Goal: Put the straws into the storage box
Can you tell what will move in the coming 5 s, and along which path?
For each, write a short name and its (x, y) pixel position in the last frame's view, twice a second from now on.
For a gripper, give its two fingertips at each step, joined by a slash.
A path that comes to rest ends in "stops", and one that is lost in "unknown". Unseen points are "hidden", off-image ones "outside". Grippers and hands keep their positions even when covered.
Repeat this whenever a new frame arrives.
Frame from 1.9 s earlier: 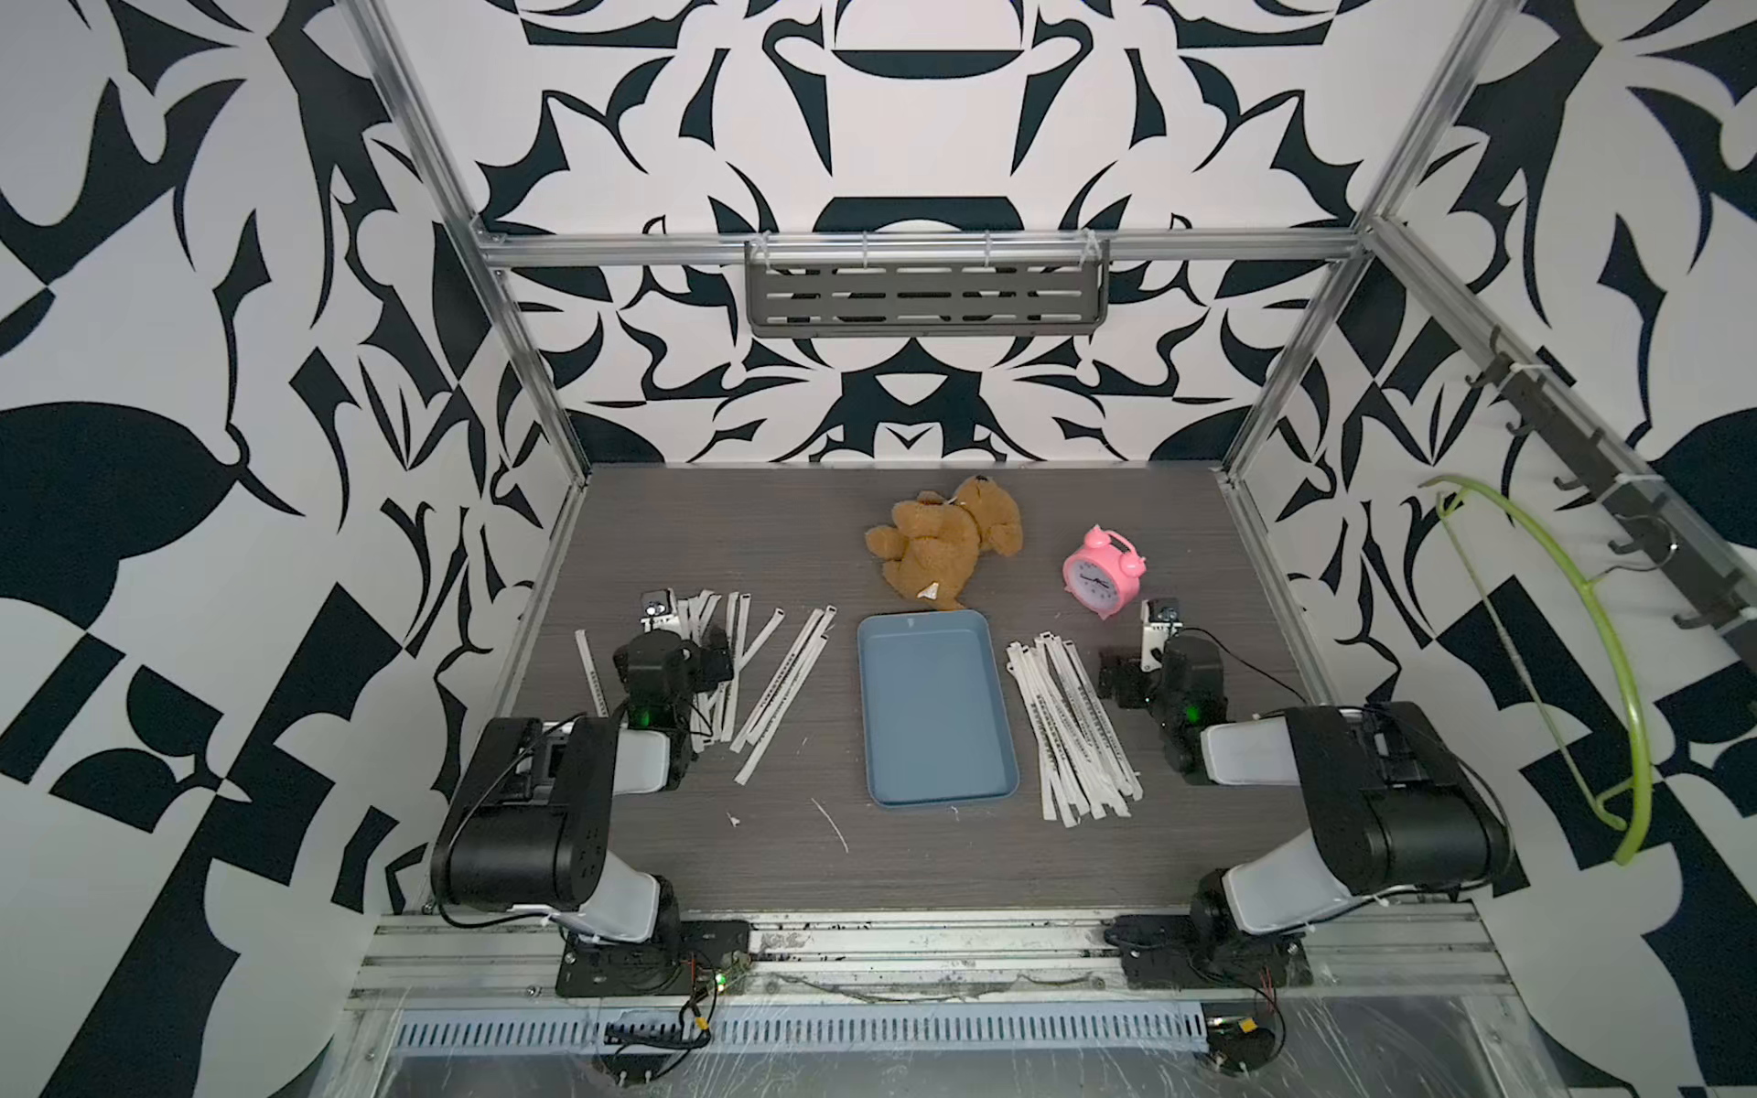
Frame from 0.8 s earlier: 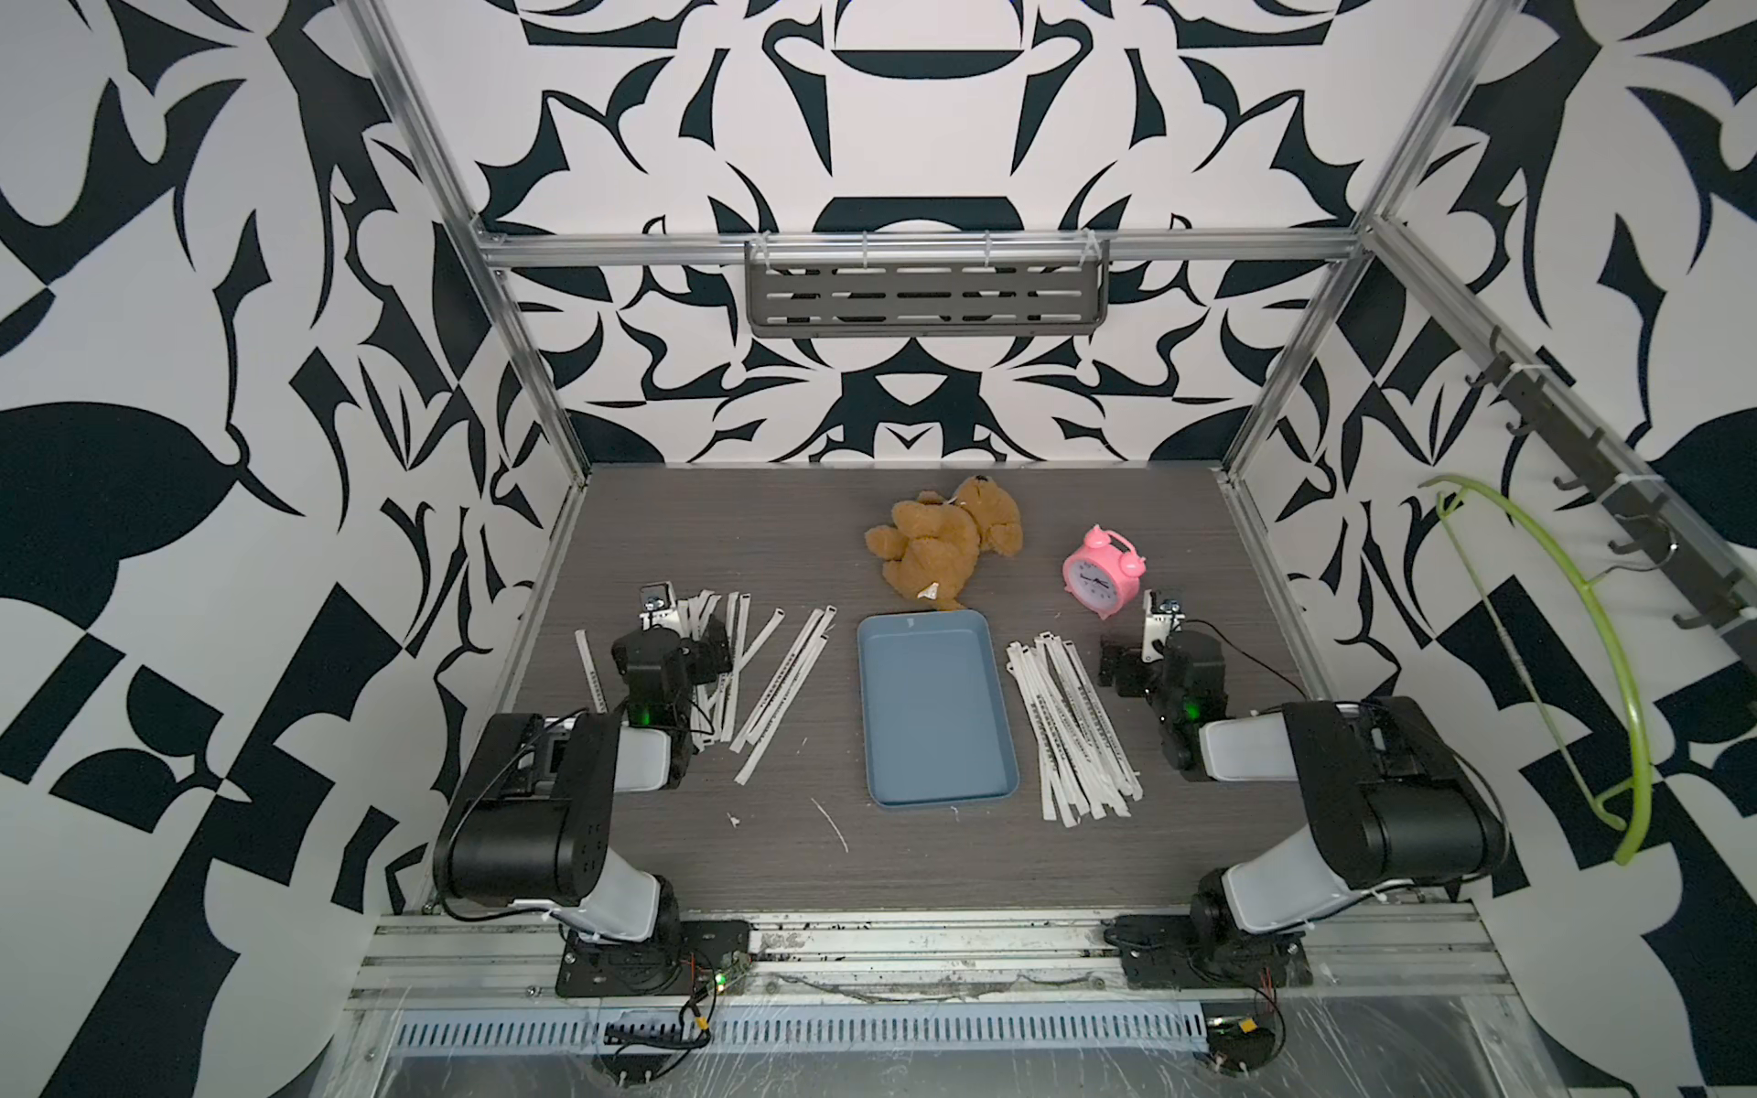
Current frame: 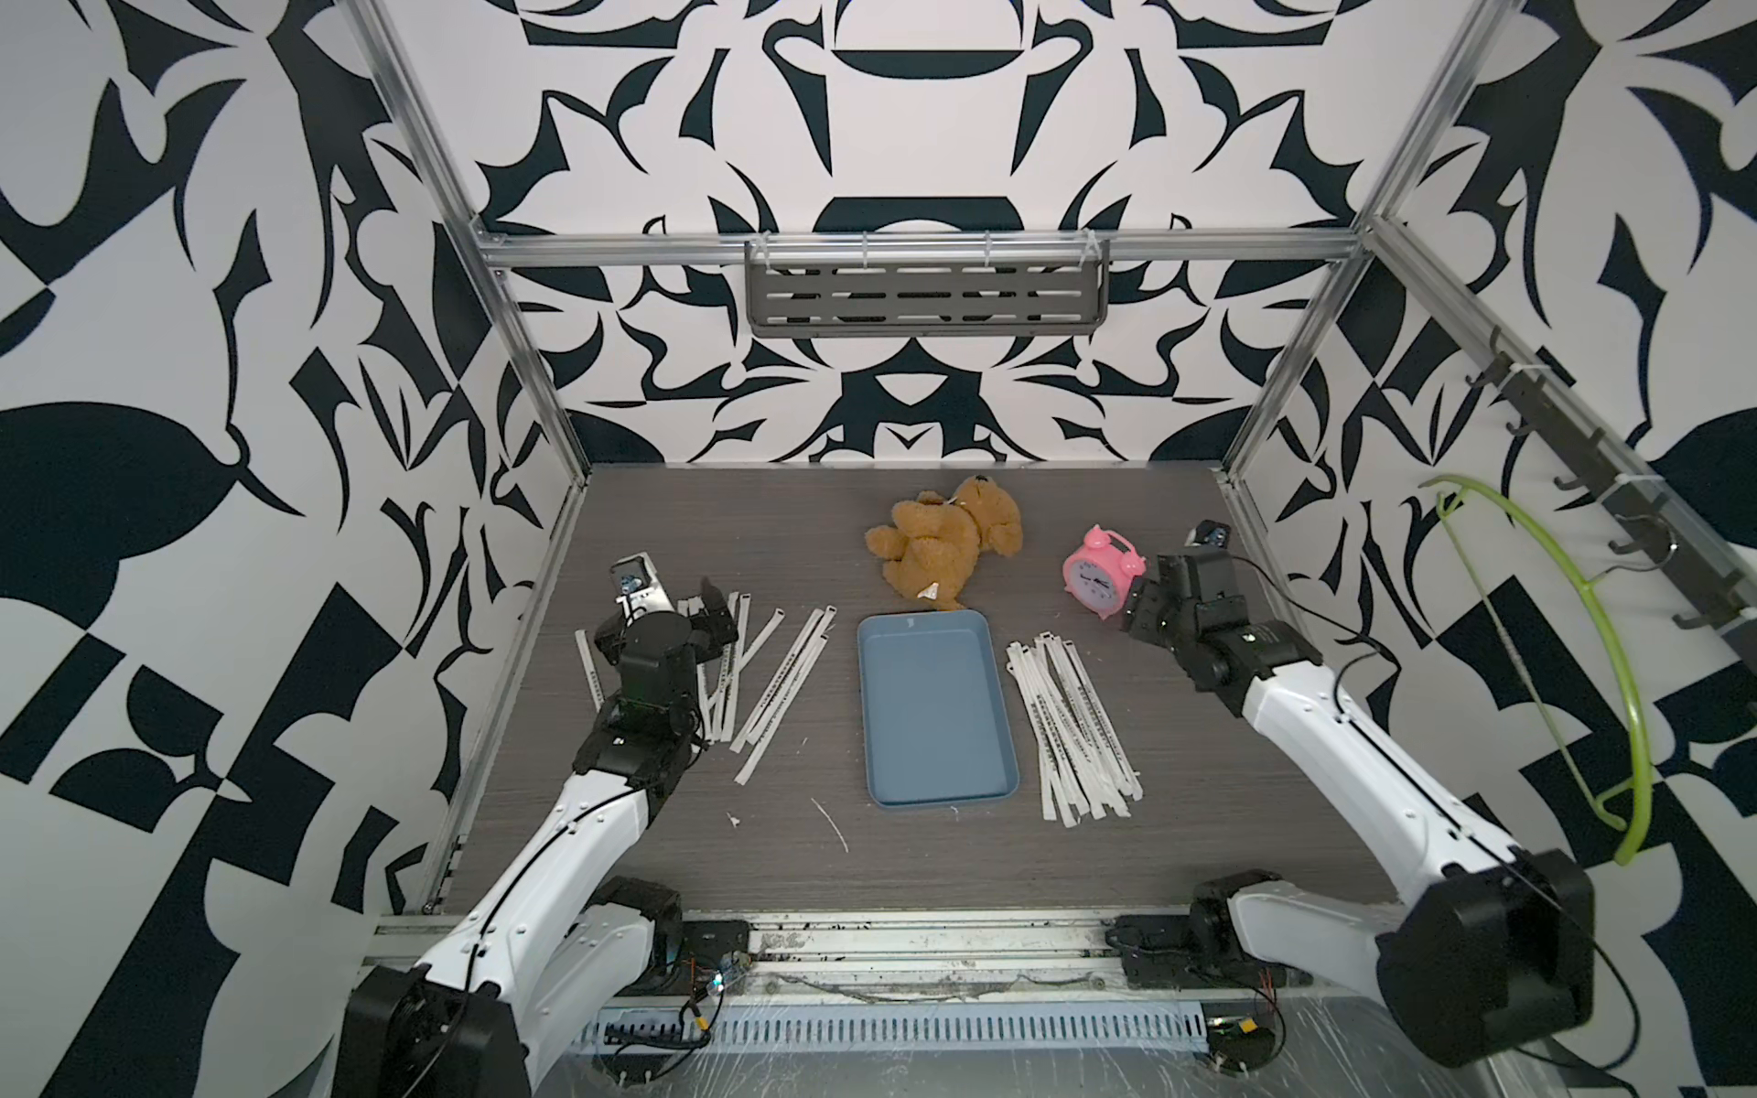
white paper-wrapped straw: (1043, 730) (1043, 730) (1043, 730) (1043, 730) (1043, 730) (1043, 730) (1043, 730) (1041, 730) (950, 721) (905, 716) (890, 716)
robot's left gripper: (629, 608)/(704, 582) (652, 606)/(716, 581) (718, 630)/(776, 605) (755, 645)/(812, 624) (784, 655)/(842, 635) (789, 658)/(848, 638) (791, 661)/(851, 641) (795, 660)/(853, 641) (839, 689)/(886, 674) (837, 698)/(882, 683) (842, 697)/(875, 686)
robot's right gripper: (1138, 598)/(1196, 615) (1148, 686)/(1183, 697) (1074, 737)/(1093, 738) (1026, 728)/(1038, 727) (1027, 727)/(1041, 726) (1033, 727)/(1043, 726) (1039, 727)/(1043, 726) (1037, 723)/(1039, 723) (947, 703)/(948, 703) (904, 706)/(904, 706) (894, 715)/(894, 715)

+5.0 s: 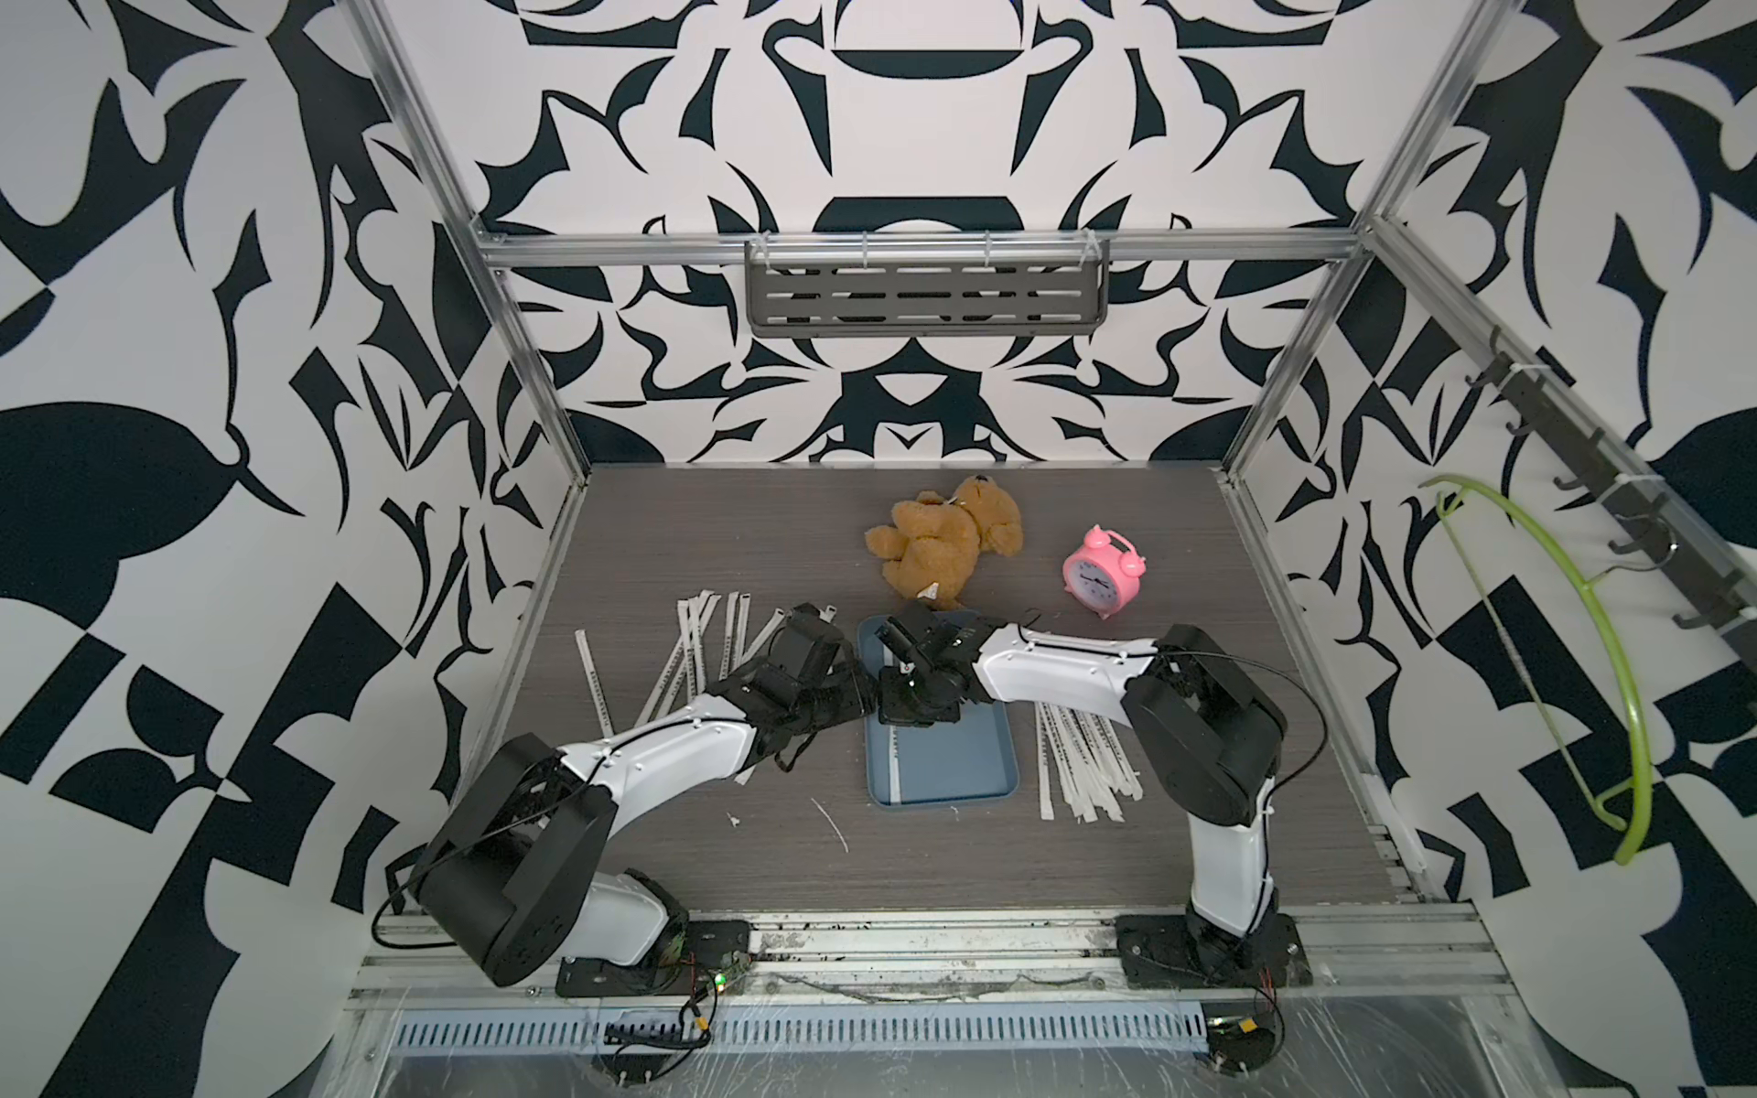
white paper-wrapped straw: (1054, 730) (1054, 730) (1054, 730) (1054, 730) (1054, 730) (1054, 730) (1054, 730) (1054, 731) (1052, 733) (1075, 723) (929, 715)
robot's left gripper: (843, 697)/(875, 686) (842, 698)/(868, 689) (844, 702)/(867, 694) (847, 707)/(866, 701) (839, 700)/(859, 694) (807, 693)/(838, 685) (822, 709)/(871, 698) (832, 709)/(880, 698) (834, 709)/(881, 698) (844, 707)/(886, 697) (826, 684)/(857, 674)
robot's right gripper: (892, 715)/(892, 715) (879, 716)/(879, 716) (877, 729)/(879, 729) (871, 730)/(879, 730) (862, 729)/(887, 730) (880, 706)/(896, 705) (1050, 731)/(1060, 731) (1040, 751)/(1054, 751) (1036, 753)/(1041, 753) (1045, 730)/(1049, 731) (930, 724)/(932, 724)

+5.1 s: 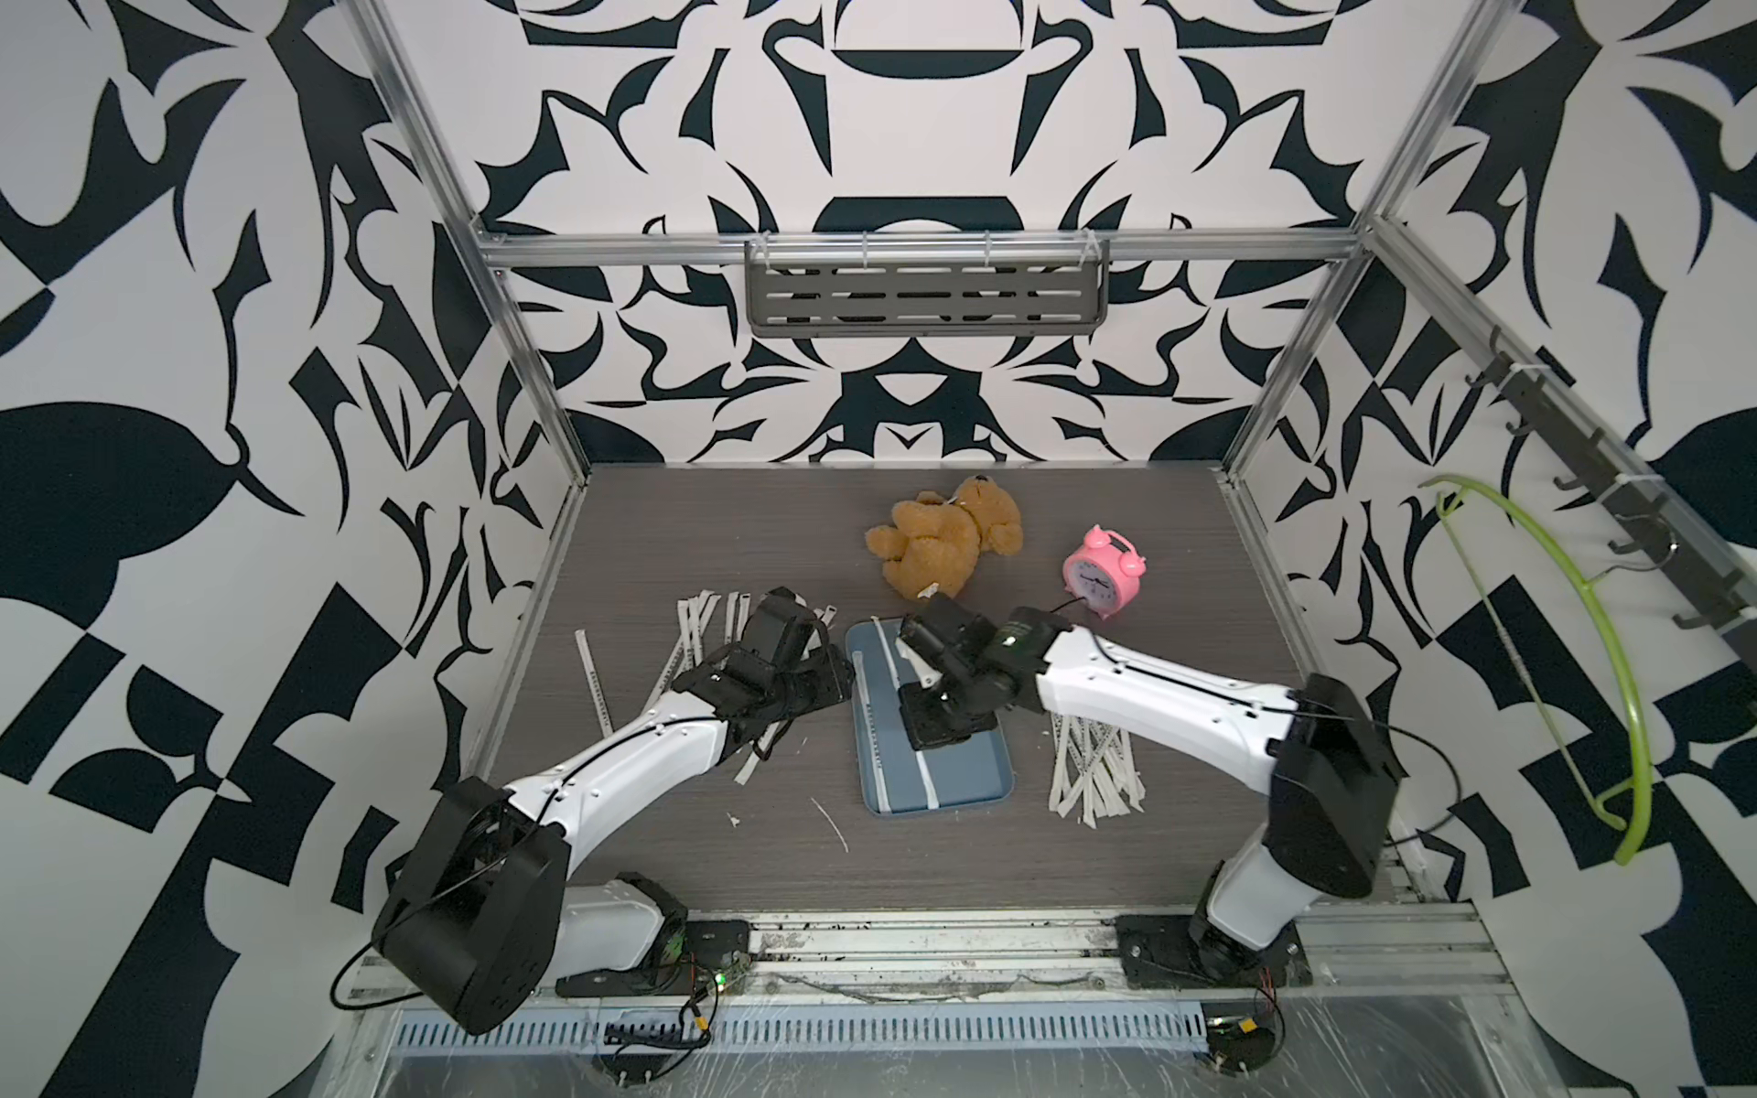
robot's left gripper: (824, 683)/(854, 673) (828, 713)/(854, 704) (843, 713)/(864, 707) (843, 713)/(863, 707) (785, 667)/(811, 662) (736, 665)/(762, 661) (724, 670)/(747, 666) (727, 667)/(740, 665) (735, 658)/(746, 656) (745, 688)/(759, 686) (725, 674)/(755, 668)
robot's right gripper: (914, 733)/(916, 732) (890, 744)/(892, 744) (884, 752)/(889, 752) (877, 754)/(891, 752) (894, 704)/(919, 703) (930, 698)/(950, 699) stops

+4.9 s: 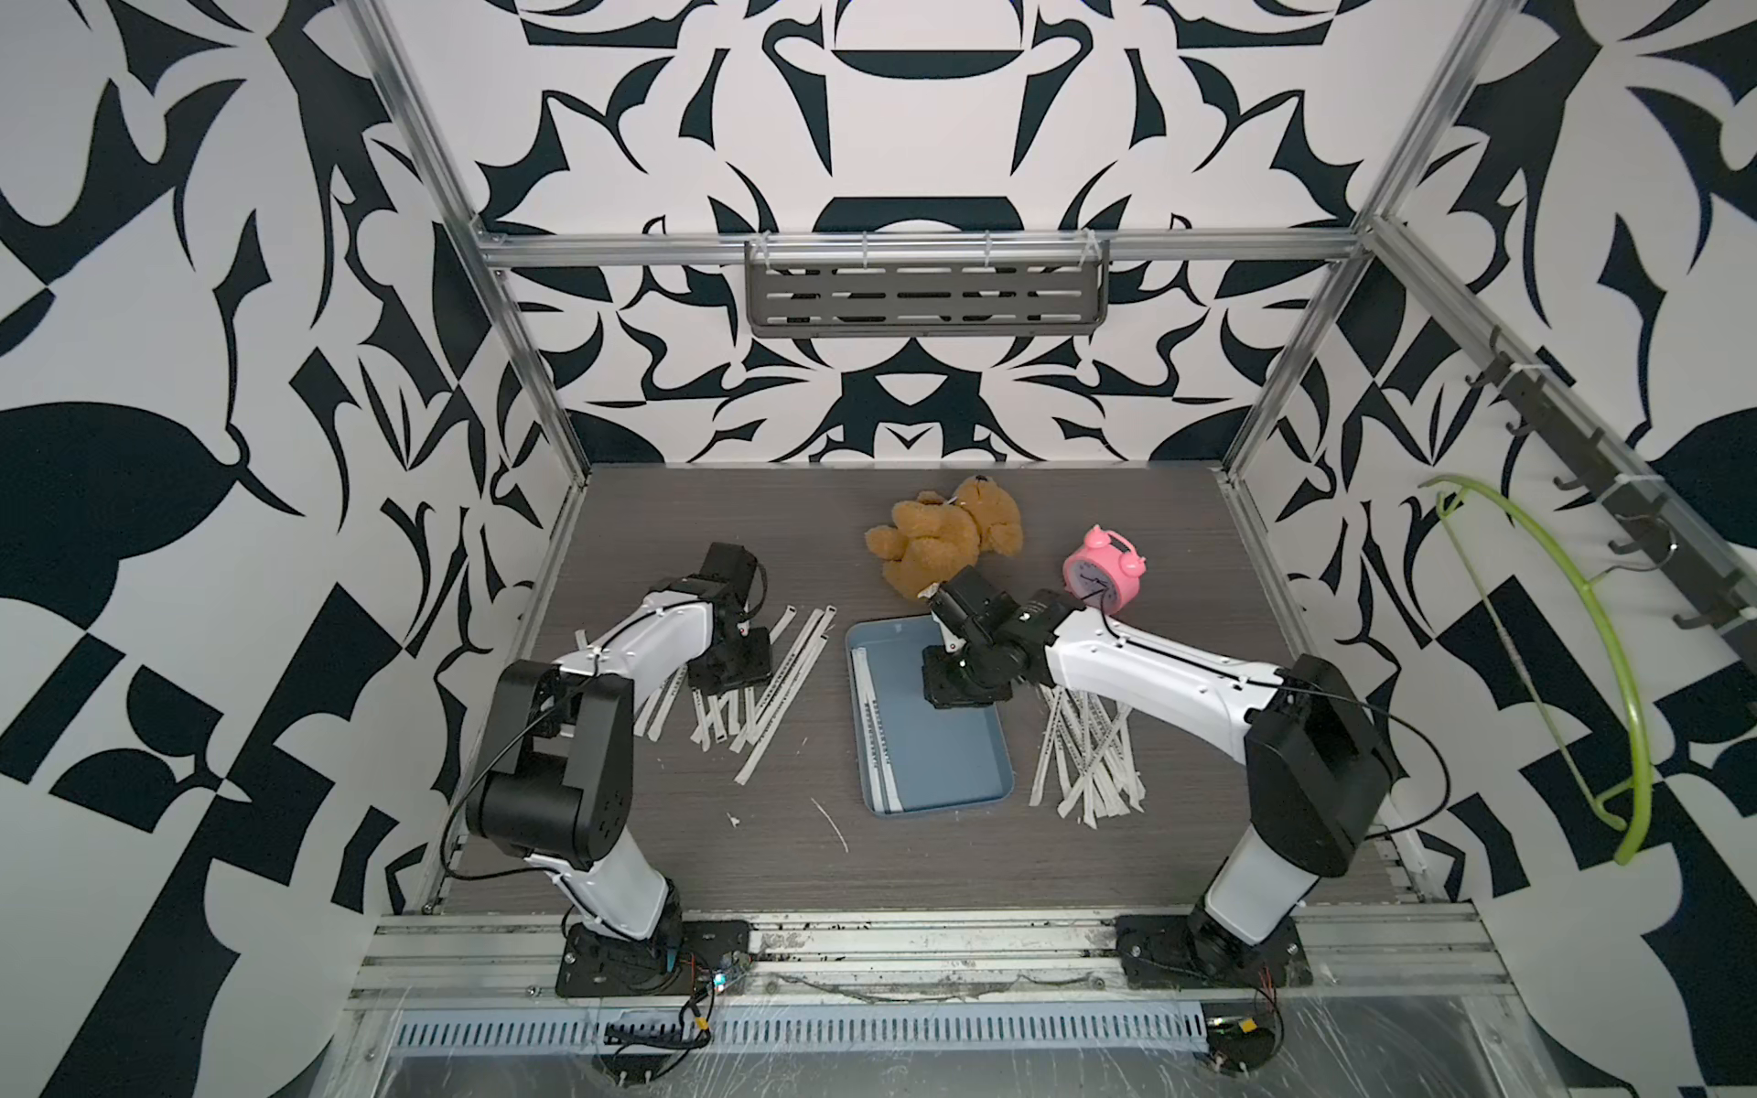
white paper-wrapped straw: (736, 667) (736, 667) (733, 664) (730, 657) (840, 670) (903, 714) (887, 719) stops
robot's left gripper: (730, 684)/(760, 679) (718, 664)/(742, 659) (725, 668)/(739, 665) (726, 657)/(731, 656) (838, 663)/(841, 663) (898, 716)/(900, 716) (884, 726)/(891, 725) (864, 707)/(893, 705) (733, 666)/(775, 652) (742, 679)/(771, 669) (757, 679)/(765, 676)
robot's right gripper: (927, 693)/(944, 693) (934, 691)/(950, 691) (933, 692)/(949, 691) (934, 692)/(948, 691) (971, 657)/(984, 658) (993, 661)/(1005, 663) (994, 667)/(1005, 669) (995, 669)/(1006, 671) stops

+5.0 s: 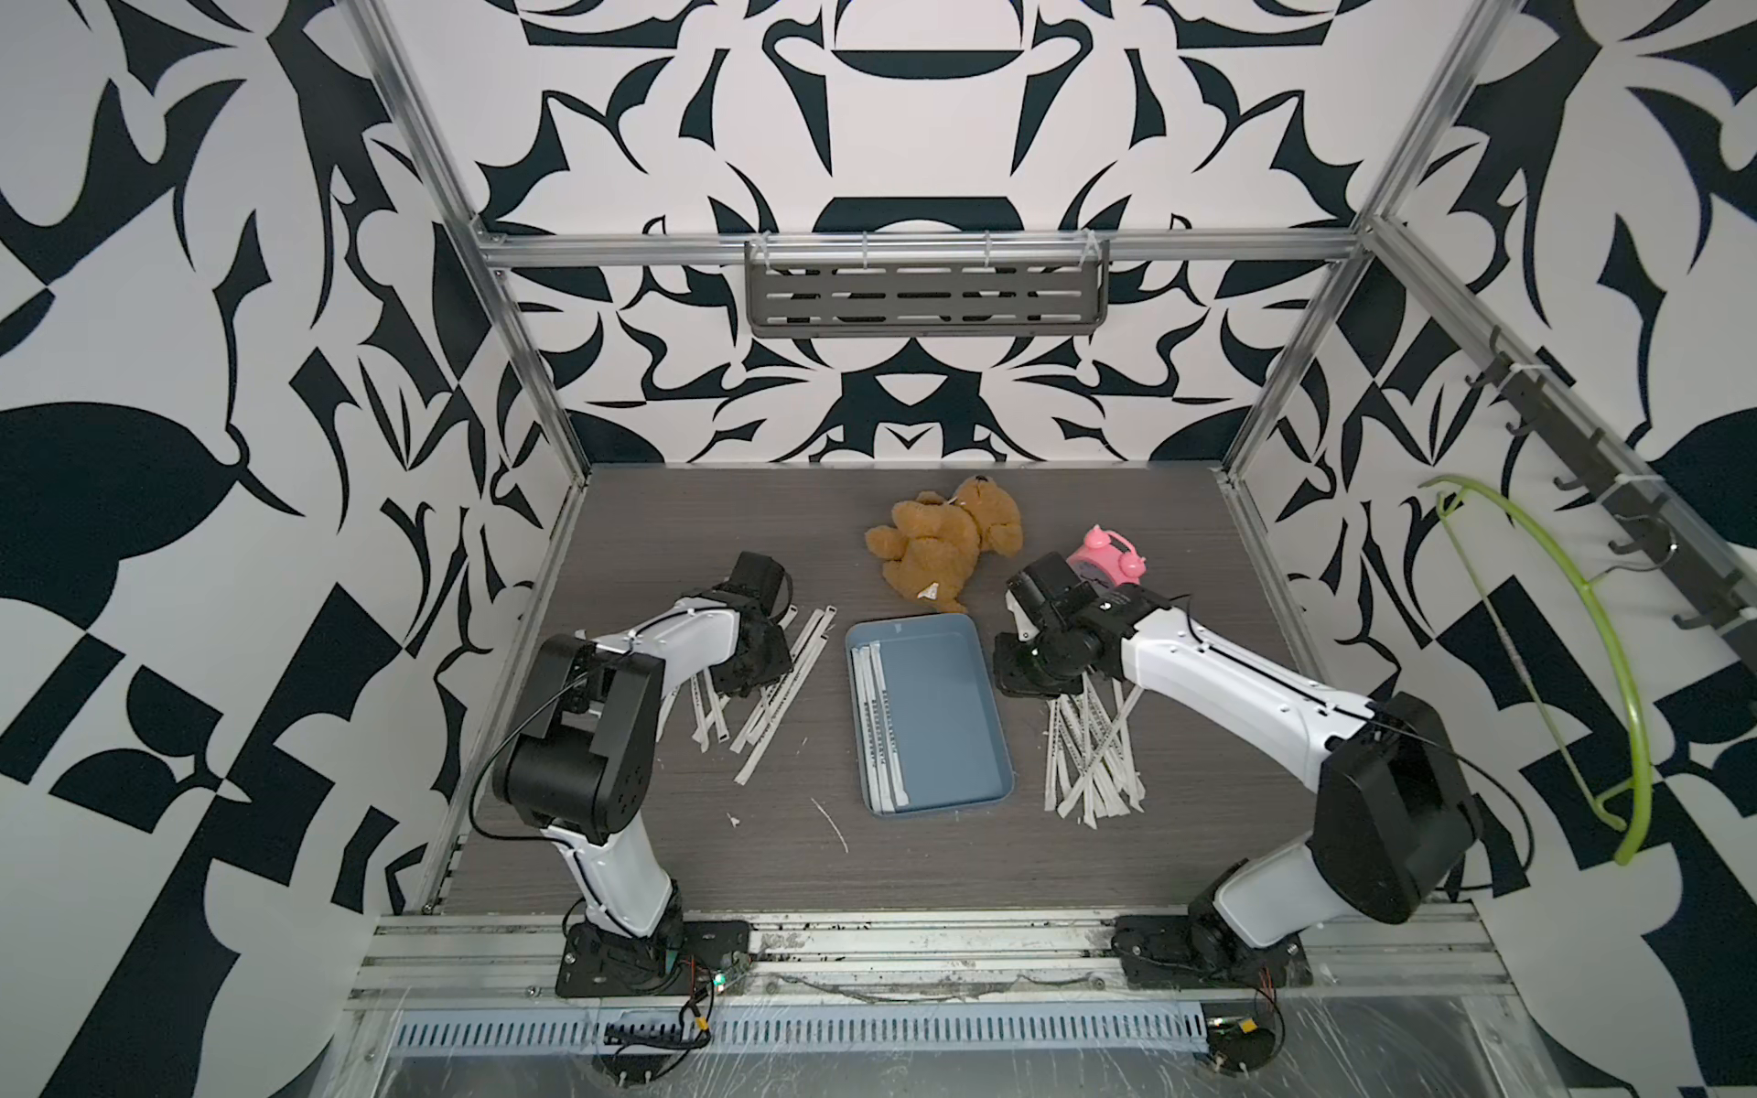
white paper-wrapped straw: (752, 664) (785, 662) (916, 688) (910, 708) (909, 717) stops
robot's left gripper: (757, 679)/(765, 676) (782, 659)/(788, 657) (919, 719)/(922, 718) (914, 735)/(917, 733) (905, 738)/(920, 733) (856, 700)/(879, 693) (849, 727)/(870, 721) (856, 725)/(873, 719) (833, 711)/(867, 704) (828, 686)/(870, 680) (833, 697)/(874, 691)
robot's right gripper: (997, 683)/(1008, 684) (997, 683)/(1007, 684) (1007, 675)/(1016, 676) (1006, 676)/(1016, 677) (1001, 683)/(1010, 684) (941, 713)/(951, 713) (911, 729)/(921, 729) (898, 727)/(907, 728) (945, 695)/(955, 696) (1059, 722)/(1077, 723) (1049, 733)/(1064, 733)

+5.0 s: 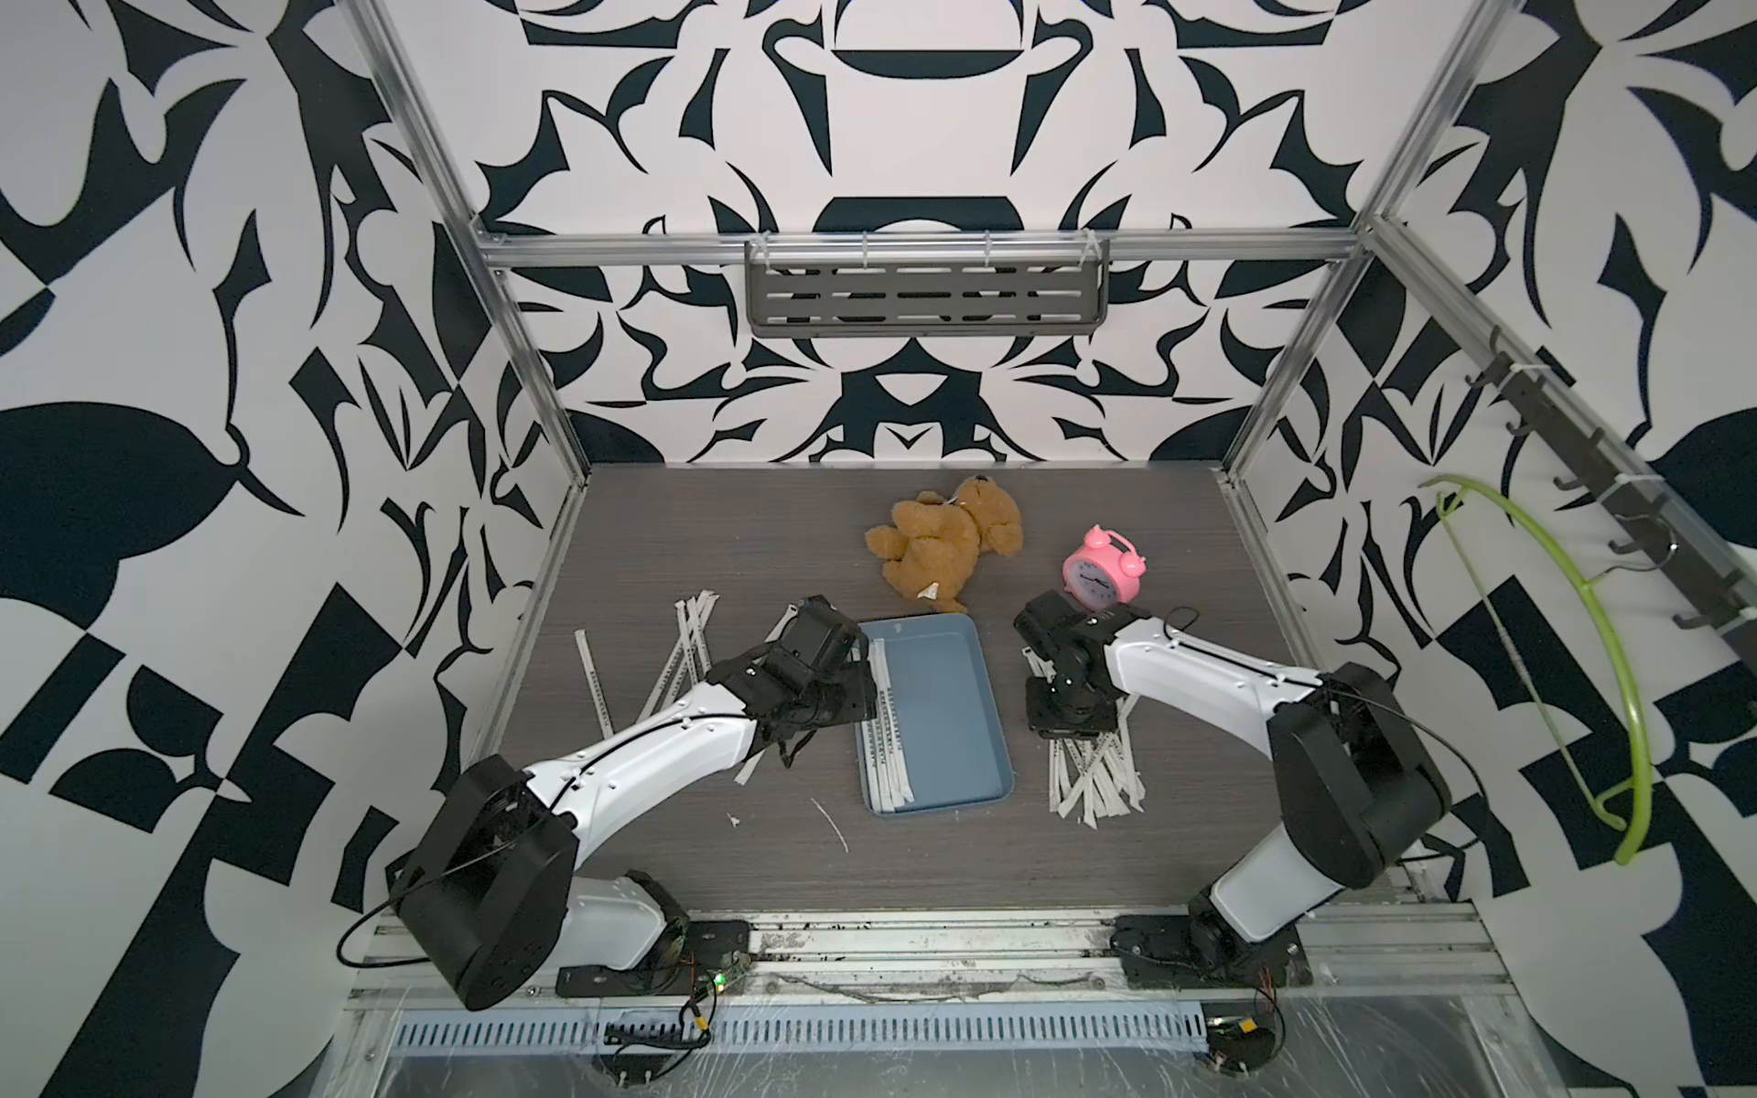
white paper-wrapped straw: (1054, 722) (1052, 722) (1020, 709) (943, 712) (903, 721) stops
robot's left gripper: (833, 697)/(874, 691) (835, 700)/(875, 694) (836, 700)/(876, 693) (821, 709)/(861, 701) (812, 714)/(852, 705) (801, 712)/(841, 704) (748, 690)/(775, 684) (701, 670)/(727, 660) (706, 675)/(726, 667) stops
robot's right gripper: (1049, 733)/(1064, 733) (1051, 737)/(1056, 737) (1032, 718)/(1034, 719) (915, 718)/(915, 718) (902, 737)/(902, 737) (903, 738)/(913, 738) (919, 709)/(934, 708) stops

